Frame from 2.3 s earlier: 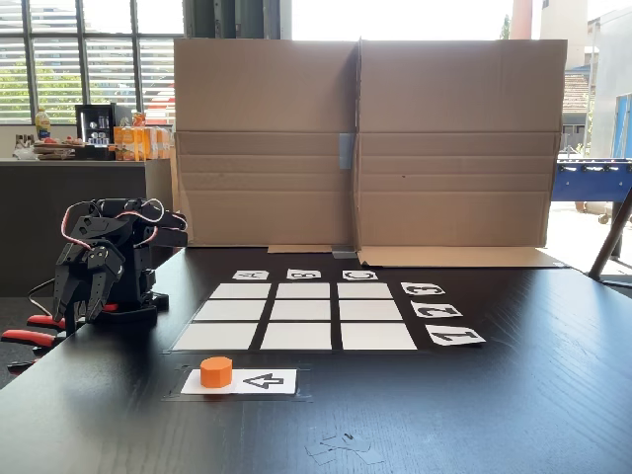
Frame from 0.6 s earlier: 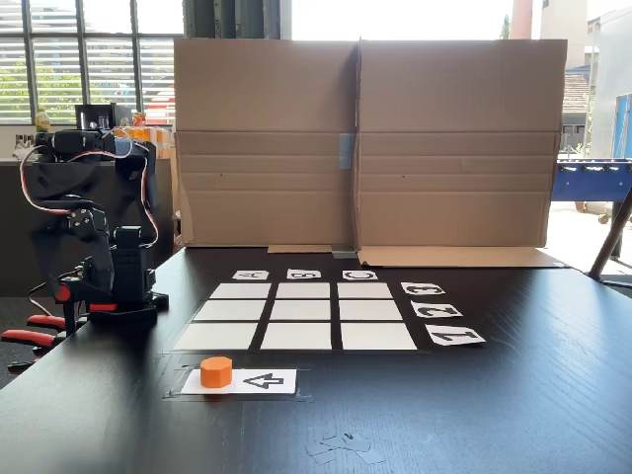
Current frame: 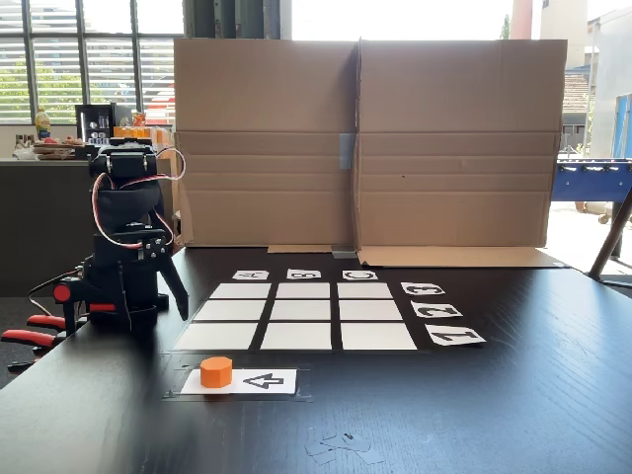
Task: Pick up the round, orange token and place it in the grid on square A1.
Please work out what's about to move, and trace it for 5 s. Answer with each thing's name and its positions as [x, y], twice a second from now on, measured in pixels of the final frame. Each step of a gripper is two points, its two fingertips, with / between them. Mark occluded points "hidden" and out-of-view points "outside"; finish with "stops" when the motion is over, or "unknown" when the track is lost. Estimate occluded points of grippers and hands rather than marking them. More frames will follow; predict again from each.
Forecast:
orange token: [216, 372] [216, 372] [216, 372] [216, 372] [216, 372] [216, 372] [213, 373] [210, 373] [202, 339] [175, 266] [182, 276]
black robot gripper: [129, 330]/[186, 320] [156, 346]/[214, 332] [182, 362]/[243, 344] [192, 372]/[252, 351] [194, 379]/[254, 358] [193, 384]/[253, 364] [193, 386]/[239, 372] [193, 387]/[230, 377] [184, 352]/[222, 343] [158, 279]/[196, 274] [166, 289]/[201, 283]

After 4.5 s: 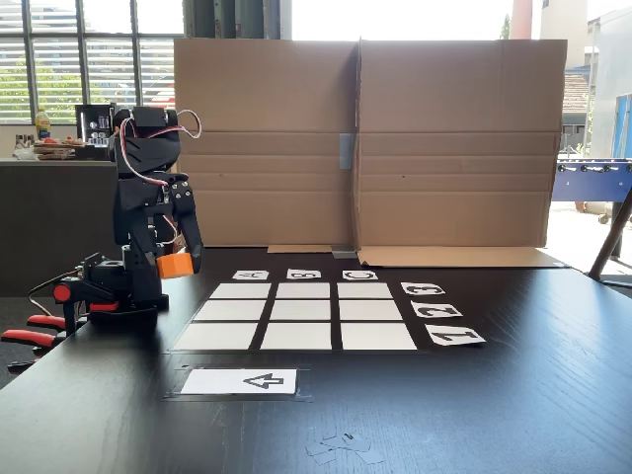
orange token: [175, 266] [182, 276] [189, 287] [196, 298] [200, 317] [204, 326] [204, 329] [209, 330] [213, 330] stops
black robot gripper: [158, 279]/[196, 274] [166, 289]/[201, 283] [174, 299]/[206, 292] [183, 308]/[210, 301] [187, 328]/[215, 320] [190, 337]/[219, 328] [191, 341]/[219, 331] [196, 341]/[224, 331] [200, 341]/[227, 331] [202, 341]/[229, 330] [202, 341]/[235, 328]

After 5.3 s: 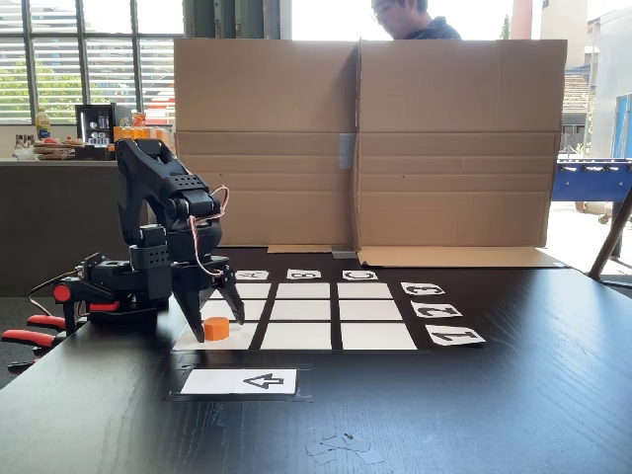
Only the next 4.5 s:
black robot gripper: [201, 343]/[242, 325] [179, 298]/[236, 281] [111, 227]/[179, 220] [65, 235]/[127, 230] [45, 266]/[90, 266] [44, 306]/[70, 305] [52, 319]/[69, 318] stops

